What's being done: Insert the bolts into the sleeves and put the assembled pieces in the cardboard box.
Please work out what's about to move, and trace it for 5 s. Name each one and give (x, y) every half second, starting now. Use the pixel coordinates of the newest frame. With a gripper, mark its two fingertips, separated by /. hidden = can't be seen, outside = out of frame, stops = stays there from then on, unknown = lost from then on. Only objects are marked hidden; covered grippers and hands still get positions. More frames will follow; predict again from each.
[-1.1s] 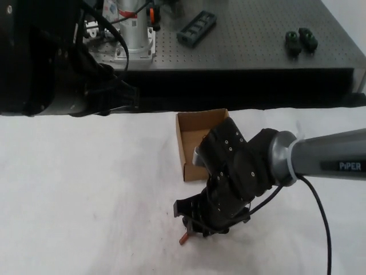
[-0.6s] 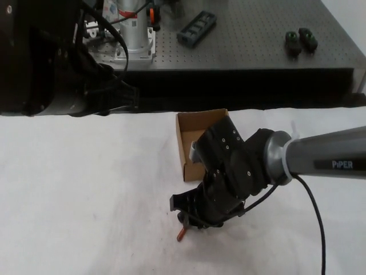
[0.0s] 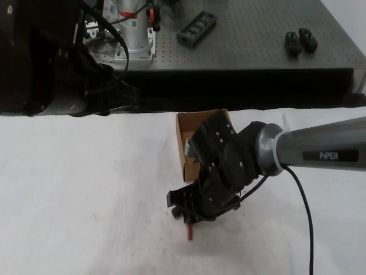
copper-colored bolt: (189, 218) (216, 232) (282, 215) (291, 217) (300, 219) (297, 216) (286, 190) (253, 77) (240, 73) (234, 69) (236, 67)
black cylindrical sleeve: (179, 211) (179, 214) (179, 214) hidden hidden hidden hidden (221, 133) (225, 125) (229, 117) (230, 100)
left gripper: (109, 92)/(104, 110) (113, 98)/(112, 116) (158, 154)/(148, 176) (171, 179)/(157, 196) (184, 204)/(167, 215) (186, 209)/(172, 217) (193, 196)/(183, 202) (225, 129)/(227, 139) (232, 123)/(235, 133) (237, 117)/(239, 128) (235, 100)/(237, 110)
right gripper: (186, 218)/(194, 218) (213, 234)/(221, 231) (278, 218)/(287, 215) (287, 220)/(295, 217) (296, 221)/(304, 218) (294, 217)/(302, 214) (283, 190)/(290, 187) (250, 77)/(253, 72) (237, 71)/(240, 66) (229, 65)/(232, 60) (231, 63)/(234, 58)

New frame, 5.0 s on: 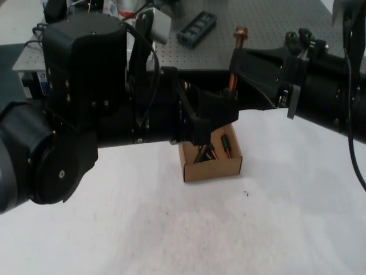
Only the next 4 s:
copper-colored bolt: (236, 67) (224, 103) (211, 88) (214, 129) (218, 147) stops
black cylindrical sleeve: (230, 100) (225, 95) (212, 79) (214, 124) (217, 145) (217, 148) stops
left gripper: (235, 100)/(237, 110) (231, 94)/(233, 104) (212, 78)/(218, 83) (209, 123)/(220, 125) (210, 143)/(225, 140) outside (137, 104)/(140, 123) (53, 223)/(58, 230) outside
right gripper: (231, 63)/(234, 58) (232, 73)/(224, 70) (294, 70)/(288, 65) (312, 94)/(307, 92) (312, 102)/(308, 99) (313, 121)/(312, 117) (321, 150)/(320, 145) (323, 226)/(327, 219) (304, 263)/(310, 257)

